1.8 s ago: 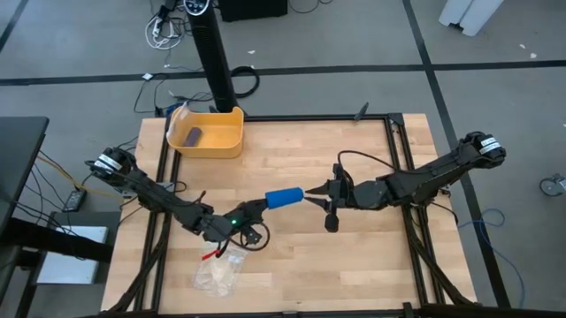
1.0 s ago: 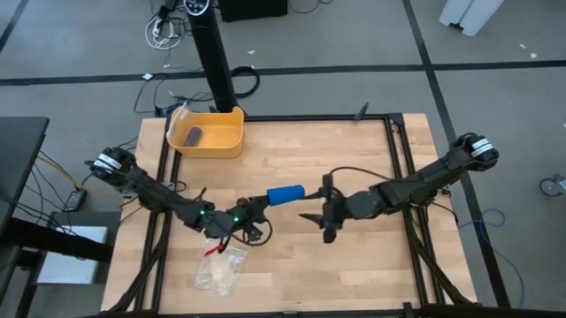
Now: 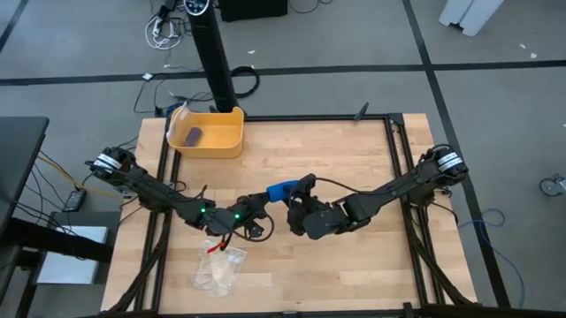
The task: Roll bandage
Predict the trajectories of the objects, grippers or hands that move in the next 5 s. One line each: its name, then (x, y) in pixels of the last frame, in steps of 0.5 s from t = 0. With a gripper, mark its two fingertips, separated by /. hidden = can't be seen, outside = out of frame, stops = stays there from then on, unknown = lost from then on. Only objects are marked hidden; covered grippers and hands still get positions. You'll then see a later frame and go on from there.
blue bandage roll: (285, 191) (284, 191) (283, 192) (287, 187) (287, 190) (283, 197) (279, 204) (279, 205) (279, 201) stops
robot's left gripper: (275, 193)/(275, 193) (275, 195)/(275, 195) (276, 196)/(275, 196) (265, 181)/(266, 185) (272, 196)/(273, 203) (264, 188)/(266, 197) (276, 205)/(276, 208) (276, 209)/(276, 211) (276, 213)/(276, 214) (277, 210)/(277, 212) (273, 212)/(273, 214)
robot's right gripper: (283, 196)/(283, 186) (281, 195)/(281, 183) (281, 194)/(281, 189) (288, 186)/(288, 180) (287, 195)/(288, 189) (279, 209)/(280, 202) (276, 208)/(276, 200) (277, 207)/(276, 200) (277, 201)/(278, 193) stops

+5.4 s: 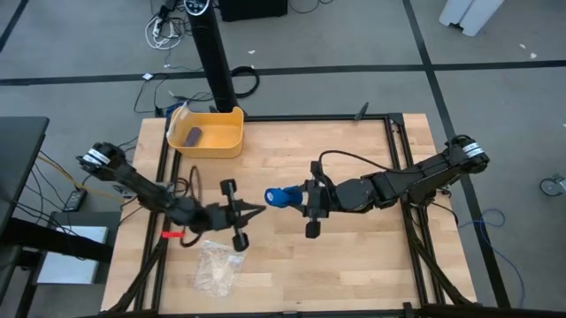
blue bandage roll: (283, 197) (278, 195) (278, 195) (278, 195) (278, 194) (279, 194) (284, 189) (295, 189) (307, 189) (318, 190) (318, 193)
robot's left gripper: (266, 208)/(266, 209) (277, 200)/(278, 200) (282, 205)/(282, 206) (280, 209)/(280, 209) (282, 203)/(282, 204) (285, 200)/(285, 200) (288, 195)/(288, 195) (293, 194)/(293, 195) stops
robot's right gripper: (282, 201)/(282, 193) (276, 199)/(277, 191) (276, 199)/(276, 191) (277, 197)/(277, 189) (277, 197)/(277, 189) (277, 196)/(278, 188) (283, 195)/(284, 188) (297, 193)/(297, 187) (311, 193)/(312, 187) (318, 192)/(319, 186) (316, 198)/(317, 187)

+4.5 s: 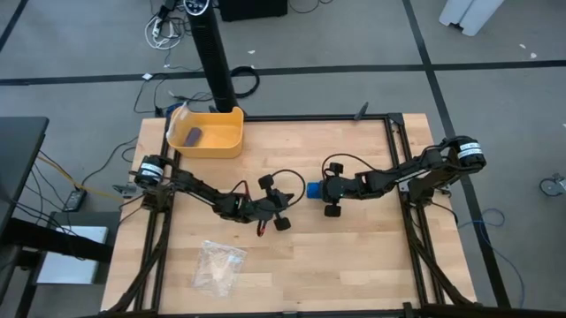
robot's left gripper: (293, 194)/(293, 194) (294, 194)/(294, 195) (293, 194)/(294, 195) (294, 196)/(294, 196) (271, 226)/(271, 226) (210, 239)/(210, 239) (199, 250)/(203, 255) (201, 248)/(206, 253) (215, 247)/(217, 249) (217, 249)/(217, 251) (222, 250)/(225, 255)
robot's right gripper: (318, 192)/(319, 186) (316, 198)/(317, 187) (310, 203)/(311, 191) (316, 193)/(317, 189) (304, 203)/(306, 192) (305, 219)/(306, 207) (307, 228)/(308, 216) (307, 231)/(308, 219) (306, 243)/(304, 234) (296, 249)/(296, 246) (292, 266)/(288, 251)

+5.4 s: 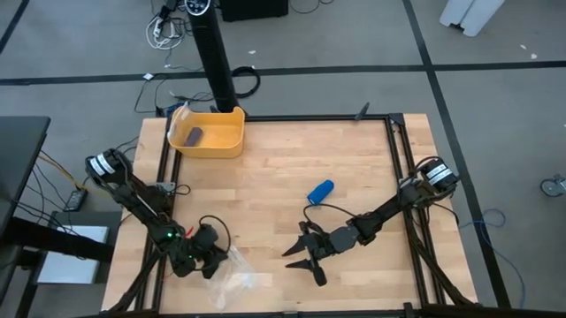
clear plastic bag: (230, 277) (241, 280) (246, 269) (248, 261) (251, 254) (262, 243) (267, 238) (272, 234) stops
robot's left gripper: (225, 253)/(227, 256) (240, 258)/(240, 258) (254, 247)/(254, 247) (254, 244)/(254, 244) (253, 239)/(253, 240) (255, 238)/(256, 246) (268, 226)/(269, 235) (278, 228)/(279, 234) (280, 230)/(281, 234) (278, 229)/(278, 229) (279, 229)/(279, 229)
robot's right gripper: (285, 267)/(283, 256) (282, 258)/(281, 251) (269, 254)/(269, 241) (271, 250)/(271, 245) (272, 245)/(272, 245) (285, 237)/(285, 237) (294, 230)/(294, 230) (294, 230)/(294, 230) (294, 231)/(294, 230) (297, 238)/(296, 233) (284, 235)/(284, 227)

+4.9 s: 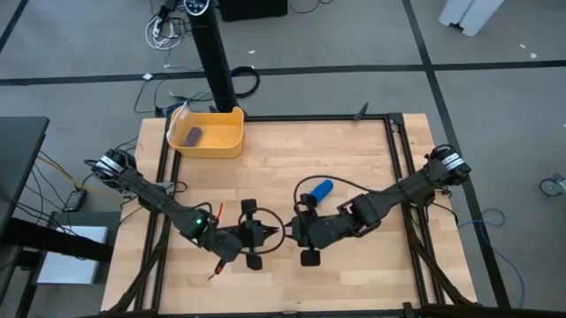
clear plastic bag: (275, 233) (275, 234) (275, 234) (277, 235) (281, 235) (287, 237) stops
robot's right gripper: (286, 236)/(286, 227) (281, 234)/(281, 227) (283, 231)/(283, 230) (289, 235)/(289, 234) (300, 238)/(300, 237) (311, 241)/(311, 240) (317, 241)/(317, 240) (322, 245)/(322, 239) (300, 242)/(300, 239) (296, 238)/(296, 238) (297, 237)/(297, 237)

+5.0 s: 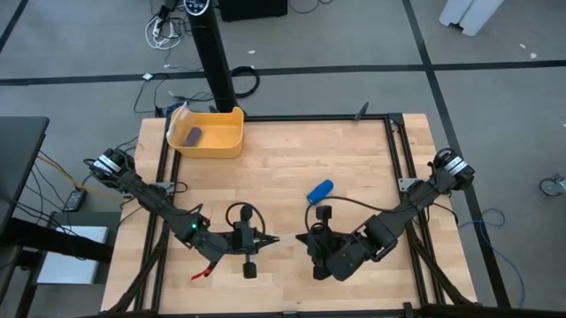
robot's right gripper: (297, 237)/(297, 237) (297, 236)/(297, 236) (295, 235)/(295, 235) (292, 234)/(292, 234) (290, 238)/(288, 231) (281, 231)/(281, 230) (279, 236)/(279, 236) (281, 238)/(281, 236) (282, 242)/(281, 236) (283, 245)/(281, 242) (281, 241)/(278, 234)

